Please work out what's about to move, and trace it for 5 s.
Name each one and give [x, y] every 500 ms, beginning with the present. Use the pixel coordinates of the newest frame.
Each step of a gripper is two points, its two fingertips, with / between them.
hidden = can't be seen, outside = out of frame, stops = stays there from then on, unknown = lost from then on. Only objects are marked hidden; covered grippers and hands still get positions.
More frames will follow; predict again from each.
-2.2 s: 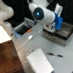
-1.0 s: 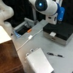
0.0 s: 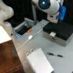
gripper: [60, 11]/[60, 11] [59, 20]/[60, 16] [55, 30]/[58, 21] [51, 35]/[53, 26] [49, 40]/[51, 31] [50, 39]/[51, 31] [51, 38]/[53, 29] [53, 38]/[55, 29] [54, 37]/[56, 29] [54, 35]/[55, 31] [54, 34]/[55, 33]

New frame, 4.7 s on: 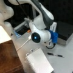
black jewelry box lid: [60, 28] [60, 27] [61, 25] [62, 21] [63, 18] [64, 17] [65, 15] [66, 14] [66, 14] [67, 14] [68, 13]
gripper: [54, 34]/[55, 33] [55, 33]/[55, 32] [55, 29]/[56, 28] [57, 24]/[58, 22] [60, 17]/[60, 16] [61, 15]/[61, 14] [63, 11]/[63, 10] [63, 10]/[64, 8] [64, 11]/[66, 3] [65, 11]/[66, 2] [65, 12]/[67, 2]

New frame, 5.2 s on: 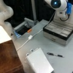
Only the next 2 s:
gripper: [66, 11]/[67, 2] [67, 11]/[69, 1] [65, 15]/[68, 5] [62, 19]/[68, 9] [57, 23]/[63, 16]

